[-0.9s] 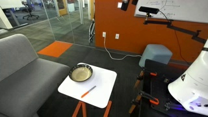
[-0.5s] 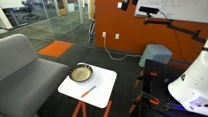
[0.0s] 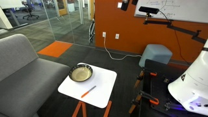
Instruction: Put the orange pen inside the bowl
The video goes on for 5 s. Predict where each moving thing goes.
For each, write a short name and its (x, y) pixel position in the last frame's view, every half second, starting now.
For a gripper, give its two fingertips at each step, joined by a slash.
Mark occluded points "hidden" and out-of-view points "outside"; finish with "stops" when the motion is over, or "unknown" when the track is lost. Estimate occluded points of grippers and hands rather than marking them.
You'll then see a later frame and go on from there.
gripper: (132, 4)/(123, 9) (132, 4)/(123, 9) (132, 4)/(123, 9) (126, 6)/(117, 12) (96, 49)/(92, 62) (91, 65)/(93, 77) (91, 65)/(92, 77) (85, 78)/(91, 89) (81, 86)/(89, 93) (84, 88)/(92, 95) (87, 89)/(92, 94)

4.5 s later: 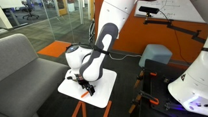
orange and grey pen: (88, 92) (88, 92) (88, 92) (88, 92) (88, 92) (88, 92) (88, 92) (86, 92) (81, 87) (78, 76) (80, 74)
gripper: (84, 88)/(92, 94) (87, 89)/(92, 94) (86, 91)/(90, 94) (81, 89)/(81, 89) (84, 88)/(87, 92) (85, 85)/(91, 92) (86, 90)/(90, 94) (86, 92)/(87, 93) (78, 88)/(79, 89) (78, 75)/(78, 76) (78, 71)/(79, 72)

